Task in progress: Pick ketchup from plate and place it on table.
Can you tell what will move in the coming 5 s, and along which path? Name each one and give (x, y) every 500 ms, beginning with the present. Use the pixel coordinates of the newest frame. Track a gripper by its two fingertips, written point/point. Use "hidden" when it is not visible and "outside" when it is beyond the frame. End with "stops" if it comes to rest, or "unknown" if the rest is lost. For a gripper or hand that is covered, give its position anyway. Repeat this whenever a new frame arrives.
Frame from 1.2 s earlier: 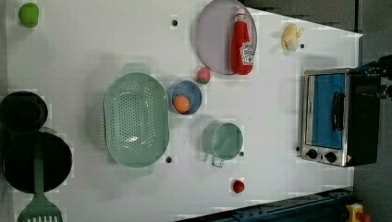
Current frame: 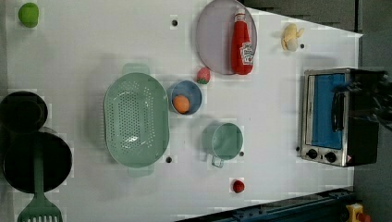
red ketchup bottle: (242, 45) (242, 45) (242, 45) (242, 45) (242, 45) (242, 44) (244, 42) (256, 40) (293, 50) (342, 68) (318, 86)
black robot gripper: (333, 90)/(347, 115) (295, 78)/(314, 96) (272, 71)/(292, 82) (256, 63)/(276, 70) (242, 53)/(261, 58) (233, 51)/(249, 56) (229, 49)/(243, 54) (242, 49)/(257, 53) (276, 58)/(292, 62) (322, 74)/(335, 79) (299, 91)/(313, 96)

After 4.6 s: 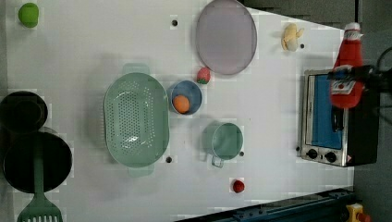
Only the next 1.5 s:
red ketchup bottle: (348, 71) (314, 88) (279, 106) (259, 113)
black robot gripper: (327, 76)/(341, 82) (295, 93)/(309, 97) (263, 110)/(278, 113) (261, 103)/(279, 109)

